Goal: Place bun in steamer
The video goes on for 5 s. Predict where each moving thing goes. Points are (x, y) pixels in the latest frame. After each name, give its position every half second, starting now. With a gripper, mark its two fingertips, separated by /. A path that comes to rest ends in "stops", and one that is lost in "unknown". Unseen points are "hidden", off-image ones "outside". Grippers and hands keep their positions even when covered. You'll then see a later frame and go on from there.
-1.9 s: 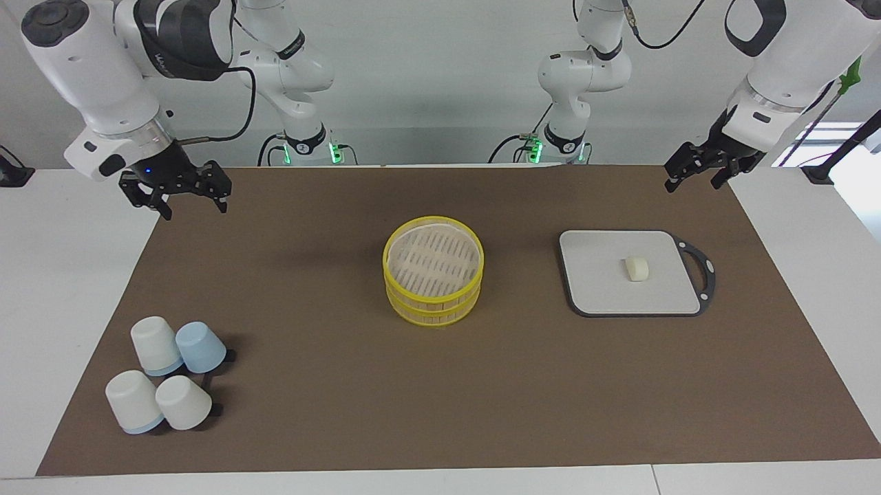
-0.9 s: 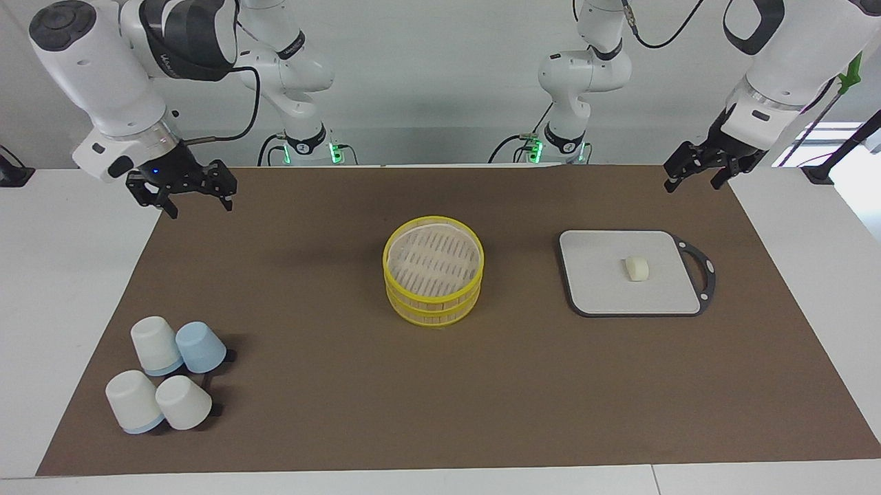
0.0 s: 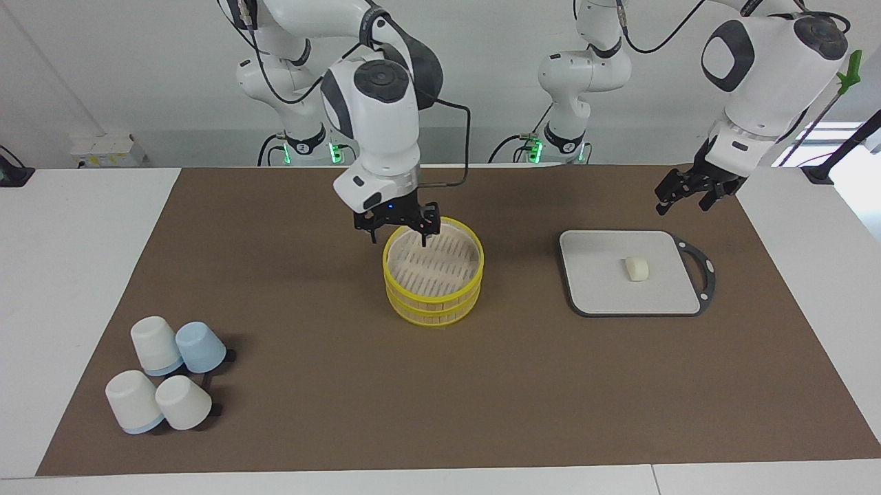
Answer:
yellow-rimmed steamer lid: (434, 261) (434, 261) (434, 261) (434, 261) (434, 261) (433, 260) (403, 255) (317, 275) (297, 280) (286, 282) (281, 283)
small white bun: (636, 268) (636, 268) (636, 268) (636, 268) (636, 268) (636, 268) (636, 268) (636, 268) (641, 271) (641, 272) (591, 269)
robot's left gripper: (663, 212)/(703, 207) (645, 239)/(682, 234) (630, 249)/(665, 244) (622, 262)/(655, 257) (625, 268)/(658, 263) (626, 270)/(659, 265) (618, 276)/(650, 270) (617, 272)/(644, 267) (626, 270)/(639, 268) (635, 270)/(648, 268) (566, 269)/(580, 264)
robot's right gripper: (376, 241)/(420, 245) (445, 249)/(486, 255) (460, 250)/(499, 254) (464, 255)/(500, 259) (465, 261)/(492, 264) (478, 264)/(482, 264) (461, 252)/(465, 252) (375, 268)/(380, 268) (352, 273)/(356, 273) (347, 275)/(351, 275) (342, 276)/(346, 276)

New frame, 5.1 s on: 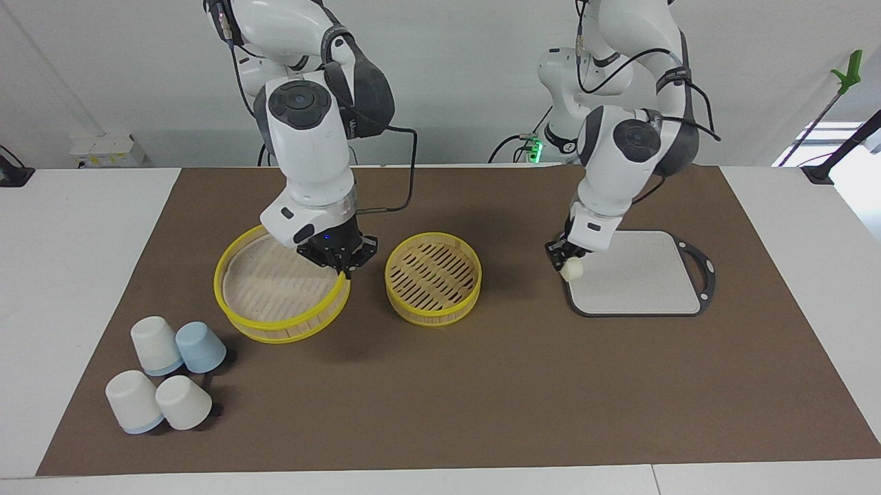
yellow-rimmed steamer lid: (281, 283) (273, 287) (243, 298) (243, 298) (244, 296) (251, 294) (282, 290) (371, 258) (428, 257) stops
small white bun: (571, 268) (502, 257) (444, 272) (439, 273) (438, 274) (438, 274) (438, 274) (438, 274) hidden hidden hidden
robot's left gripper: (545, 268)/(558, 263) (446, 262)/(460, 257) (432, 274)/(446, 270) (425, 276)/(441, 272) (425, 277)/(444, 272) (421, 279)/(455, 269) (475, 270)/(510, 254) (623, 249)/(657, 233) (668, 221)/(707, 210) (687, 196)/(727, 188) (670, 187)/(711, 181)
robot's right gripper: (342, 276)/(346, 276) (320, 282)/(325, 282) (304, 286)/(309, 286) (305, 286)/(309, 285) (305, 284)/(309, 283) (311, 283)/(315, 283) (340, 282)/(344, 282) (424, 258)/(427, 258) (479, 265)/(482, 266) (486, 273)/(490, 273) (480, 274)/(484, 275)

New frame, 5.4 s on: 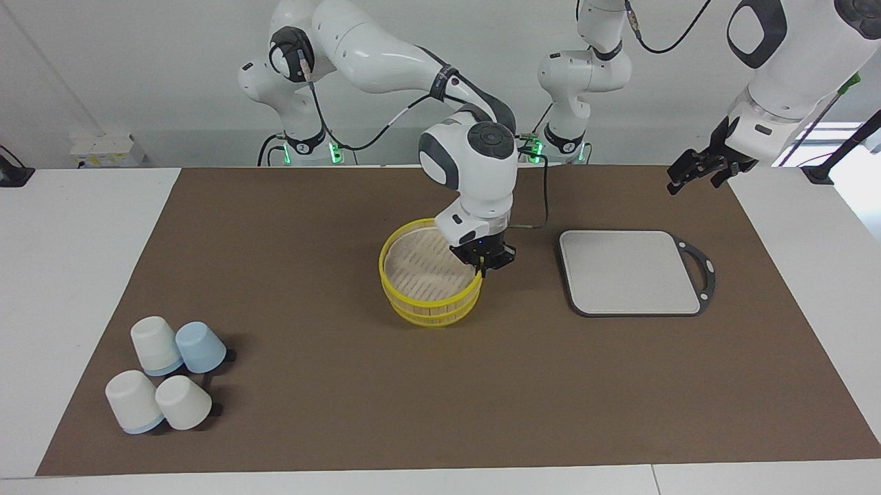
robot's right gripper: (477, 275)/(481, 276) (477, 274)/(480, 274) (479, 271)/(483, 271) (473, 269)/(487, 271) (426, 247)/(471, 250) (286, 225)/(337, 221) (216, 228)/(264, 222) (200, 225)/(248, 221) (194, 223)/(243, 219) (194, 210)/(242, 207) (185, 214)/(234, 211)

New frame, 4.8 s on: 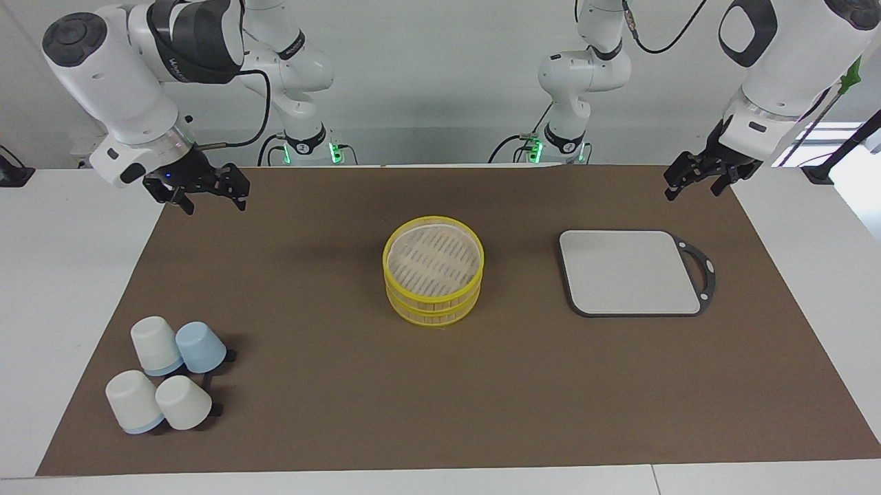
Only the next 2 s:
robot's right gripper: (191, 211)/(239, 208) (178, 214)/(228, 211) stops

